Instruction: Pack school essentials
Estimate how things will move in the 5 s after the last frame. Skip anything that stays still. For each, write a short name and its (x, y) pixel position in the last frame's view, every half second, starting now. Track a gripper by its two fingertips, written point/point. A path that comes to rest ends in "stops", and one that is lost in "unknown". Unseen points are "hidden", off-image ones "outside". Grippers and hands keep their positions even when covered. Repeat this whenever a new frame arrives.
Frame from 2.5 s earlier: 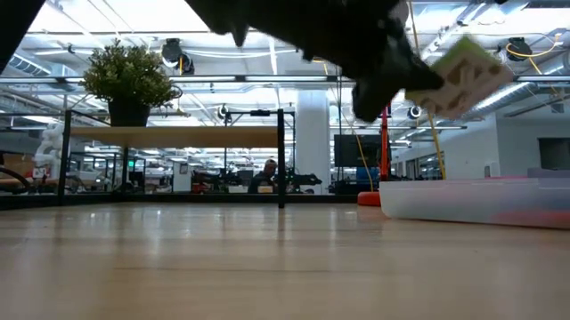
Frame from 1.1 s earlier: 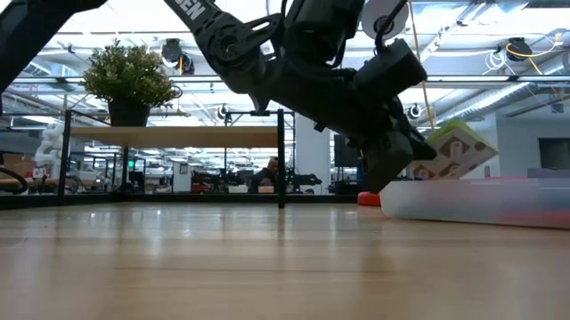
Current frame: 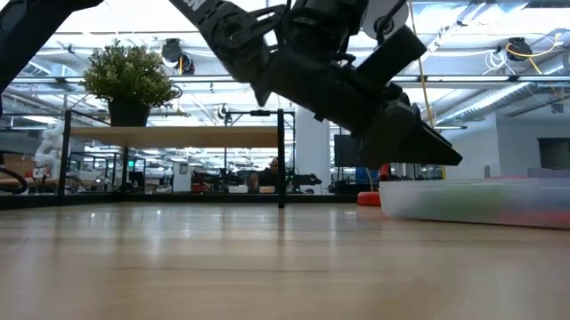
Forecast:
robot's left gripper: (446, 144)/(455, 158) (440, 125)/(449, 133) (293, 78)/(292, 78) (234, 76)/(232, 75) (232, 79)/(230, 79) (228, 71)/(226, 70) (206, 12)/(203, 6) (176, 27)/(175, 21) (159, 46)/(157, 42) (153, 46)/(153, 46) (152, 52)/(152, 52)
robot's right gripper: outside (494, 14)/(492, 15) (468, 151)/(468, 151) (443, 189)/(443, 189) (434, 177)/(434, 177) (424, 106)/(424, 106) (426, 49)/(426, 49) (412, 50)/(412, 50) (422, 64)/(422, 64) (436, 57)/(436, 57) (446, 51)/(446, 51)

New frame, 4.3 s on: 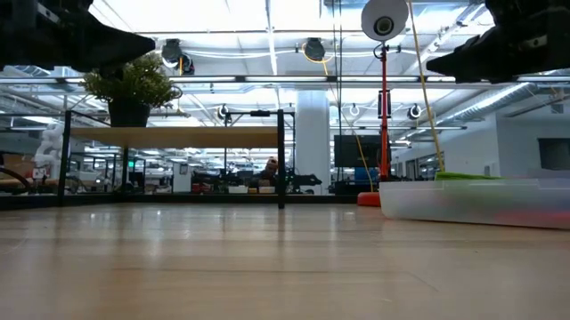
robot's left gripper: (153, 41)/(153, 41) (153, 49)/(152, 49) (153, 52)/(152, 51) (153, 50)/(153, 50) (153, 50)/(152, 50) (153, 50)/(153, 50) (146, 60)/(146, 59) (128, 47)/(127, 47) (131, 70)/(131, 70) stops
robot's right gripper: (429, 62)/(429, 62) (444, 51)/(444, 51) (456, 31)/(456, 31) (459, 47)/(459, 47) (445, 79)/(445, 79) (443, 97)/(443, 97) stops

